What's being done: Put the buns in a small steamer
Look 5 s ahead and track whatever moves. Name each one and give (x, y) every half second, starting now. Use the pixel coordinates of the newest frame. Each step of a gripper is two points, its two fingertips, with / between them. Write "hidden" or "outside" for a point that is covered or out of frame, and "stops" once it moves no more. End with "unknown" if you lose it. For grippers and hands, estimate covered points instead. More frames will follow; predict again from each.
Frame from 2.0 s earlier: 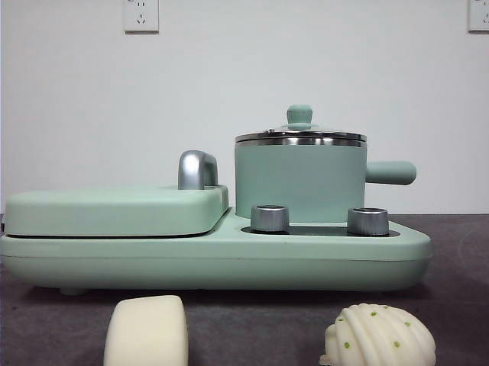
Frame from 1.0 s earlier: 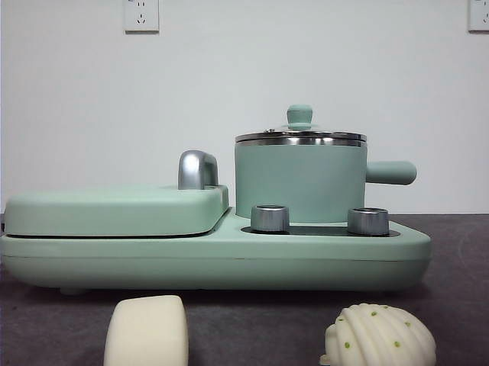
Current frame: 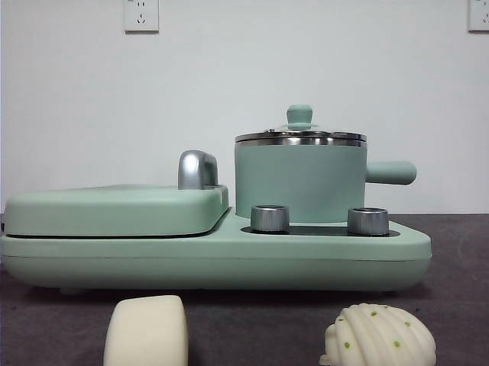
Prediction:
glass lid with green knob: (300, 128) (300, 128) (300, 128) (300, 128) (300, 128) (300, 128) (300, 128) (300, 128) (301, 128) (287, 118) (243, 96)
left gripper: outside outside outside (113, 22)/(153, 5) (173, 72)/(220, 26) (234, 87)/(284, 49) (272, 114)/(322, 91) (281, 123)/(319, 113) (287, 123)/(314, 118) (276, 109)/(298, 104) (234, 84)/(254, 80)

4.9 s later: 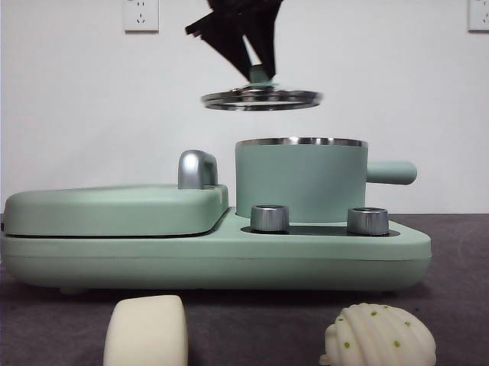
glass lid with green knob: (261, 94) (198, 102) (165, 106) (140, 108) (140, 108) (138, 108) (138, 108) (138, 108) (139, 108) (148, 108) (151, 108)
plain white steamed bun: (147, 337) (147, 337) (147, 337) (149, 332) (193, 218) (244, 76) hidden hidden hidden hidden hidden
left gripper: (251, 81)/(273, 77) (190, 91)/(209, 88) (159, 94)/(178, 92) (135, 97)/(154, 94) (134, 96)/(153, 94) (132, 97)/(151, 95) (132, 97)/(151, 95) (132, 97)/(151, 95) (132, 97)/(152, 95) (140, 96)/(160, 95) (144, 95)/(164, 94)
right gripper: outside (386, 4)/(441, 39) (226, 194)/(316, 204) (110, 330)/(212, 320) (174, 200)/(222, 196) (251, 99)/(277, 101) (274, 155)/(300, 156) (259, 133)/(310, 144) (293, 21)/(356, 49) (399, 79)/(473, 116) (342, 296)/(428, 291)

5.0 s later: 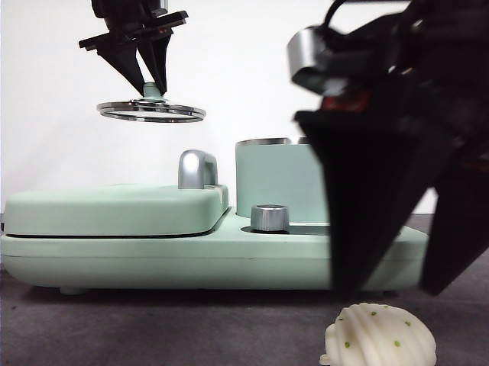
glass lid with green knob: (151, 108) (151, 108) (151, 108) (151, 108) (151, 108) (151, 108) (168, 106) (221, 100) (283, 89) (302, 85) (304, 109)
twisted bun with green specks: (379, 339) (360, 249) (331, 114) (327, 135) hidden hidden hidden hidden hidden hidden hidden
left gripper: (144, 95)/(164, 94) (144, 95)/(164, 94) (144, 95)/(164, 94) (144, 95)/(164, 94) (144, 95)/(164, 94) (144, 95)/(164, 94) (161, 94)/(181, 92) (211, 87)/(233, 84) (269, 74)/(293, 70) (288, 71)/(313, 65) (292, 96)/(316, 92)
right gripper: (342, 299)/(429, 294) (330, 234)/(395, 224) (307, 116)/(354, 107) (313, 132)/(341, 129) (310, 150)/(341, 151) (310, 125)/(351, 128) outside outside outside outside outside

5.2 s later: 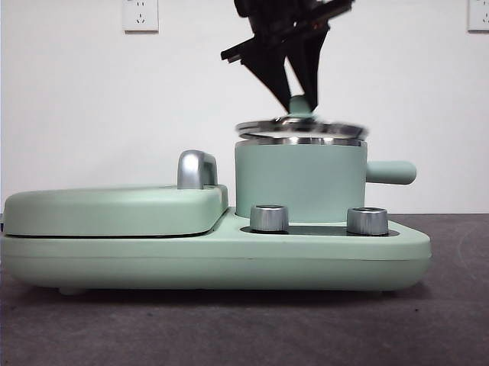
left gripper: (290, 112)/(314, 110) (290, 120)/(314, 117) (289, 123)/(313, 119) outside outside outside outside outside outside outside outside

